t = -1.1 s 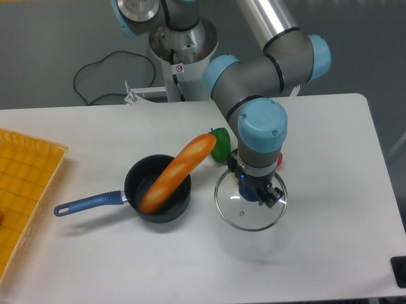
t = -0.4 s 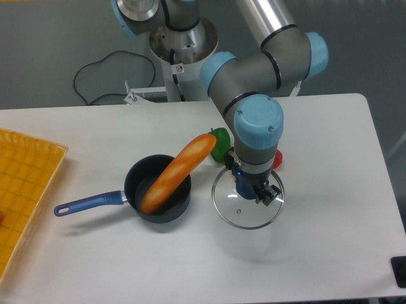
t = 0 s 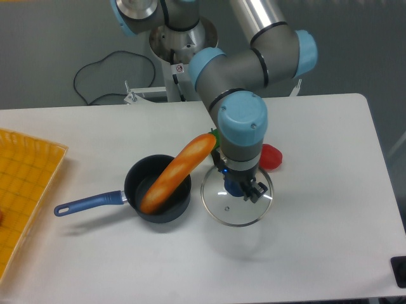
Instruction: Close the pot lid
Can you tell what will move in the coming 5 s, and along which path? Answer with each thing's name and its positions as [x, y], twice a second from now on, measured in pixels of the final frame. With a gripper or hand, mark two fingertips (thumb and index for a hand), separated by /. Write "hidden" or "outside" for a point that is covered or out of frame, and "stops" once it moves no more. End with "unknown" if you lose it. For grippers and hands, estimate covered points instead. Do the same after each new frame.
glass lid with blue knob: [237, 194] [213, 192] [185, 187] [173, 177] [165, 175] stops
gripper: [246, 195]/[231, 180] [221, 193]/[207, 178] [193, 190]/[179, 175] [179, 180]/[166, 165] [170, 178]/[158, 164] [167, 177]/[155, 164] [169, 177]/[158, 164] [166, 177]/[154, 164] [166, 180]/[154, 166] [165, 182]/[153, 169] [165, 184]/[149, 167]

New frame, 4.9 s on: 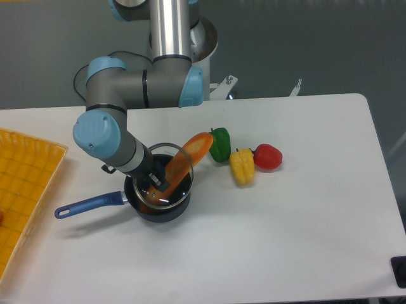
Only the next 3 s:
glass lid with blue knob: [163, 176] [165, 176] [165, 176] [165, 176] [165, 176] [157, 176] [134, 183]
dark saucepan with blue handle: [148, 191] [148, 191] [148, 191] [148, 191] [148, 191] [142, 195] [126, 207]
orange-brown baguette: [176, 172] [176, 172] [176, 172] [176, 172] [176, 172] [166, 171] [140, 174]
hand on the left: outside outside outside outside [122, 238]/[112, 216] [109, 228]/[94, 214] [101, 246]/[82, 238]
hand on the right: outside outside outside outside outside [187, 220]/[198, 211] [186, 171]/[204, 154]
gripper: [165, 184]/[150, 168] [166, 186]/[147, 165] [164, 182]/[143, 159] [180, 172]/[154, 151] [239, 171]/[206, 156] [287, 170]/[257, 150] [325, 177]/[297, 155]

